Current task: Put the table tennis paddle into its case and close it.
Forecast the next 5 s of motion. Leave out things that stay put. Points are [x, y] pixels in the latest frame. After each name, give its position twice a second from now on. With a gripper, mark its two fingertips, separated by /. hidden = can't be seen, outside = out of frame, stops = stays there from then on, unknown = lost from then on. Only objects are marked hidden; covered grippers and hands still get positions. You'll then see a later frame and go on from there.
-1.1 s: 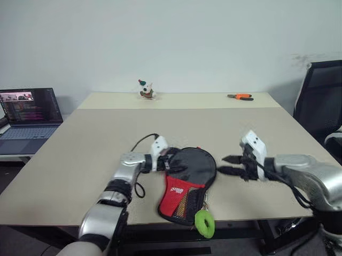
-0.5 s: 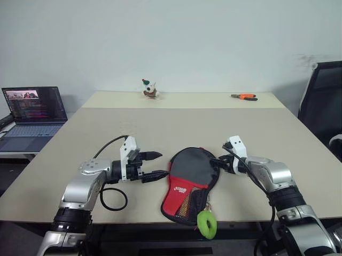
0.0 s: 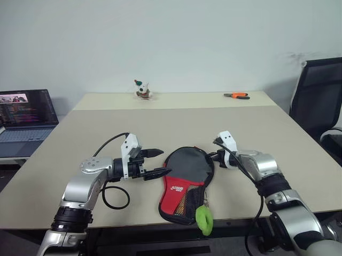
red and black paddle case: [186, 183] [181, 180] [178, 181] [184, 181] [184, 179] [185, 179] [185, 179] [185, 180] [186, 182] [188, 183] [189, 183]
green plush zipper charm: [204, 220] [205, 206] [205, 204] [211, 205] [210, 203] [215, 202] [221, 201] [229, 205] [231, 223] [234, 241] [215, 244]
left gripper: [164, 152]/[172, 170] [162, 151]/[171, 169] [164, 153]/[172, 171] [174, 154]/[180, 172] [189, 159]/[191, 179] [189, 159]/[191, 179] [190, 158]/[191, 179] [190, 160]/[191, 180] [191, 161]/[192, 182] stops
right gripper: [207, 155]/[207, 157] [192, 146]/[193, 149] [185, 146]/[186, 148] [195, 124]/[184, 132] [217, 167]/[208, 179] [216, 178]/[211, 186] [216, 189]/[214, 192] [222, 199]/[220, 201] [223, 219]/[222, 221] [224, 239]/[223, 242] [206, 243]/[205, 245]

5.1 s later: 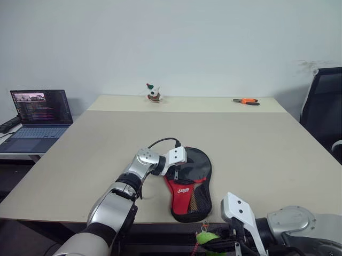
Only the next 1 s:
green plush zipper charm: [211, 244] [205, 234] [206, 233]
left gripper: [193, 162]/[195, 182] [189, 161]/[193, 180] [153, 151]/[166, 166]
right gripper: [202, 243]/[200, 245] [219, 167]/[213, 180] [228, 141]/[220, 150]

